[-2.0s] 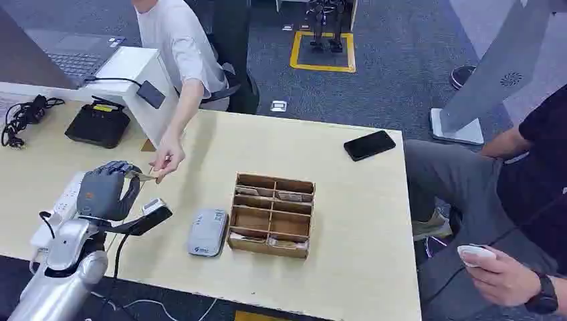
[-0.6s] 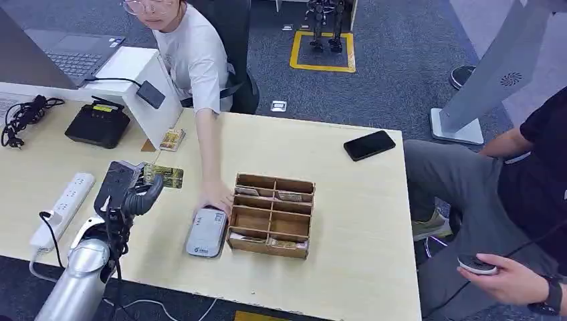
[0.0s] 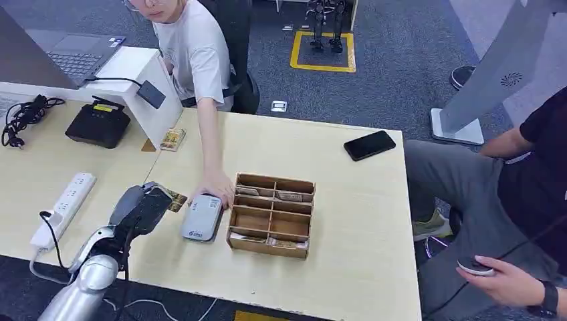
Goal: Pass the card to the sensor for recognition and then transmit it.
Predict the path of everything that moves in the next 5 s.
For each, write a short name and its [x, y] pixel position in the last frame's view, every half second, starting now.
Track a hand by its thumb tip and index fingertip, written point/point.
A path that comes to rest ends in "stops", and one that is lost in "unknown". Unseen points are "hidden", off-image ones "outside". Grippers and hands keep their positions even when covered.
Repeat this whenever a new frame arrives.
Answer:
yellow-green printed card: [169, 198] [171, 207] [181, 209] [192, 209] [196, 211] [194, 213] [192, 216] [188, 217] [184, 218] [182, 214] [189, 186]
grey card reader: [202, 217] [201, 218] [201, 218] [202, 219] [202, 219] [203, 220] [203, 220] [202, 222] [201, 224] [202, 225] [214, 225]
white handheld controller: [479, 269] [467, 253] [457, 248] [448, 245] [441, 249] [436, 257] [433, 261] [443, 248] [453, 236] [467, 223] [500, 206]
dark smartphone: hidden hidden hidden hidden hidden hidden [140, 42] [147, 41] [154, 40] [159, 40] [158, 43]
left robot hand: [163, 199]/[155, 184] [166, 207]/[158, 193] [174, 209]/[166, 196] [184, 211]/[176, 197] [188, 212]/[180, 199] [187, 213]/[180, 201] [186, 214]/[179, 203] [182, 217]/[177, 205] [178, 219]/[175, 207] [177, 215]/[172, 204] [184, 188]/[170, 179]
right hand of person in white (as seen in image): [189, 205]/[221, 206] [189, 205]/[222, 207] [191, 202]/[223, 208] [193, 198]/[223, 210] [195, 192]/[223, 205] [196, 184]/[221, 197] [197, 178]/[220, 190] [196, 175]/[217, 189] [196, 172]/[213, 187] stops
operator's hand with wristwatch: [476, 257]/[456, 269] [465, 243]/[446, 254] [455, 238]/[437, 248] [446, 235]/[429, 245] [438, 239]/[424, 250] [432, 248]/[420, 261] [430, 253]/[418, 266] [442, 240]/[426, 249] [455, 227]/[433, 233] [472, 213]/[445, 215] [507, 190]/[476, 196]

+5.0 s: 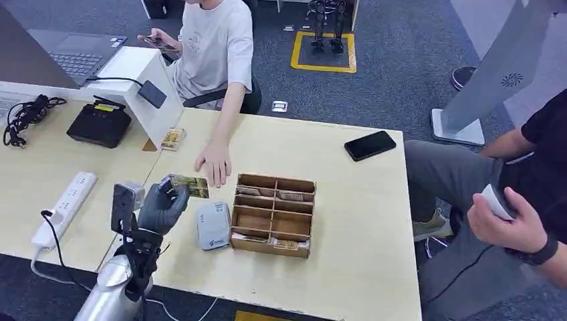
yellow-green printed card: [189, 186] [164, 148] [164, 147] [164, 147] hidden [128, 117] [148, 118] [163, 122] [168, 130] [169, 133] [168, 136]
white handheld controller: [500, 206] [452, 205] [444, 207] [444, 207] [441, 205] [447, 208] [455, 210] hidden [563, 225] [544, 222] [509, 221]
dark smartphone: [158, 43] [159, 48] hidden hidden hidden hidden [141, 32] [144, 22] [147, 19] stops
left robot hand: [184, 188]/[170, 179] [158, 152]/[145, 144] [158, 151]/[144, 143] [144, 139]/[136, 130] [120, 122]/[121, 111] [121, 122]/[117, 102] [138, 135]/[127, 96] [165, 167]/[147, 105] [160, 215]/[139, 140] [174, 251]/[172, 186] [191, 273]/[202, 218]
right hand of person in white (as seen in image): [196, 169]/[212, 185] [201, 164]/[206, 174] [193, 123]/[195, 144] [182, 126]/[183, 146] [160, 119]/[156, 136] [140, 118]/[137, 123] [159, 117]/[155, 124] [167, 117]/[165, 127] [172, 119]/[171, 129] [173, 123]/[172, 134] [173, 126]/[168, 141]
left hand of person in white (as seen in image): [150, 35]/[138, 37] [144, 42]/[144, 46] [142, 44]/[145, 48] [142, 46]/[147, 49] [142, 47]/[147, 51] [140, 38]/[139, 43] [140, 22]/[128, 27] [145, 13]/[133, 16] [149, 11]/[136, 14] stops
operator's hand with wristwatch: [507, 190]/[476, 196] [457, 197]/[433, 200] [452, 200]/[428, 203] [452, 200]/[428, 203] [449, 198]/[426, 200] [456, 200]/[430, 202] [466, 202]/[436, 204] outside [565, 215]/[553, 219] [550, 216]/[527, 212] [516, 218]/[491, 214]

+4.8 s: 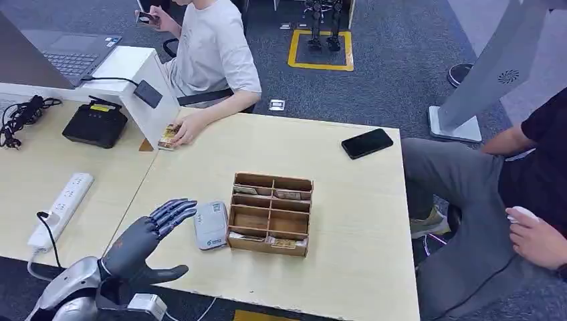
white handheld controller: [526, 219] [484, 224] [481, 211] [496, 203] [500, 199] [497, 192] [486, 185] [475, 186] [475, 187] [480, 187] [482, 185]
dark smartphone: [148, 19] [149, 21] [150, 23] [149, 26] [150, 26] [151, 25] [152, 24] [152, 27] [154, 26] [158, 26] [159, 24]
left robot hand: [188, 269]/[196, 211] [195, 280]/[211, 228] [200, 269]/[216, 221] [216, 262]/[227, 215] [222, 267]/[234, 219] [227, 277]/[241, 226] [236, 283]/[251, 232] [242, 275]/[257, 223] [243, 262]/[256, 213] [239, 259]/[254, 213] [237, 259]/[254, 215]
left hand of person in white (as seen in image): [151, 11]/[137, 14] [151, 11]/[137, 14] [151, 14]/[137, 17] [151, 18]/[136, 21] [152, 18]/[137, 21] [153, 17]/[137, 21] [154, 16]/[137, 20] [155, 19]/[139, 24] [159, 20]/[143, 25] [160, 16]/[144, 22] [160, 15]/[144, 19]
operator's hand with wristwatch: [533, 215]/[507, 210] [491, 221]/[468, 219] [486, 208]/[465, 207] [501, 201]/[480, 198] [505, 196]/[484, 193] [503, 190]/[482, 187] [492, 183]/[471, 180] [482, 184]/[461, 181] [482, 185]/[461, 183] [486, 185]/[465, 182] [489, 183]/[468, 180]

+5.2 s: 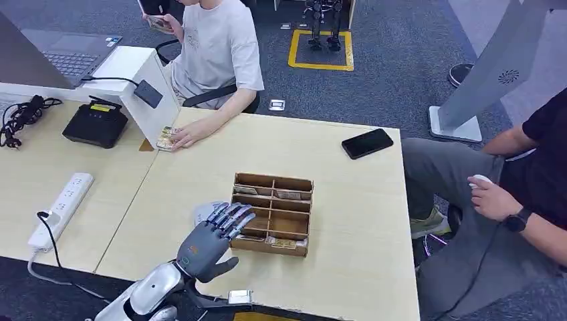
white handheld controller: [483, 184] [479, 183] [474, 179] [467, 179] [459, 182] [457, 182] [460, 178] [462, 177] [462, 181] stops
left robot hand: [237, 260]/[255, 215] [241, 272]/[259, 227] [244, 275]/[261, 230] [250, 273]/[265, 225] [252, 271]/[267, 221] [251, 268]/[266, 219] [250, 261]/[266, 215] [249, 257]/[266, 213] [249, 257]/[266, 214] [249, 257]/[266, 214] [249, 255]/[262, 220]
operator's hand with wristwatch: [489, 183]/[469, 179] [486, 182]/[466, 178] [480, 178]/[460, 174] [473, 179]/[453, 174] [466, 181]/[446, 177] [464, 181]/[444, 177] [467, 177]/[448, 173] [470, 176]/[449, 173] [469, 180]/[448, 177] stops

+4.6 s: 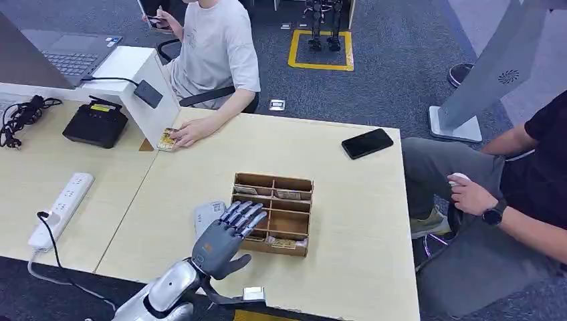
yellow-green printed card: [247, 237] [247, 237] [247, 238] [247, 240] [245, 243] [245, 236] [221, 195] [190, 143] [176, 112] [165, 106] [165, 109]
wooden card organizer: [270, 215] [270, 215] [270, 215] [270, 216] [268, 221] [268, 223] stops
white handheld controller: [462, 182] [461, 183] [460, 184] [463, 183] [499, 173] [534, 168] [504, 167] [455, 162] [424, 162] [424, 163] [443, 166]
dark smartphone: [158, 21] [158, 22] [159, 22] [159, 23] [159, 24] [160, 24] [162, 23] [160, 31] [155, 40] [153, 37] [154, 26]
left robot hand: [249, 257]/[266, 214] [249, 255]/[261, 222] [248, 253]/[256, 230] [248, 250]/[252, 237] [248, 249]/[253, 239] [246, 240]/[250, 229] [218, 195]/[220, 185] [188, 145]/[187, 133] [179, 114]/[176, 100] [171, 107]/[167, 93] [158, 115]/[153, 100]
right hand of person in white (as seen in image): [178, 129]/[170, 136] [178, 128]/[170, 136] [178, 127]/[171, 136] [178, 127]/[171, 136] [178, 127]/[170, 136] [178, 127]/[171, 137] [178, 127]/[171, 137] [183, 120]/[178, 130] [188, 108]/[183, 119] [178, 99]/[176, 110] [176, 104]/[174, 115]
left hand of person in white (as seen in image): [159, 12]/[144, 18] [157, 12]/[144, 18] [155, 13]/[144, 18] [154, 14]/[144, 19] [154, 16]/[144, 20] [157, 16]/[145, 21] [160, 12]/[147, 20] [157, 20]/[147, 28] [152, 29]/[145, 37] [151, 26]/[141, 33] [155, 17]/[141, 22]
operator's hand with wristwatch: [469, 181]/[448, 177] [468, 182]/[448, 179] [467, 183]/[448, 181] [471, 182]/[452, 181] [509, 170]/[485, 168] [546, 165]/[516, 159] [515, 164]/[485, 160] [466, 156]/[438, 157] [436, 155]/[408, 158] [436, 156]/[408, 159] [444, 168]/[414, 168]

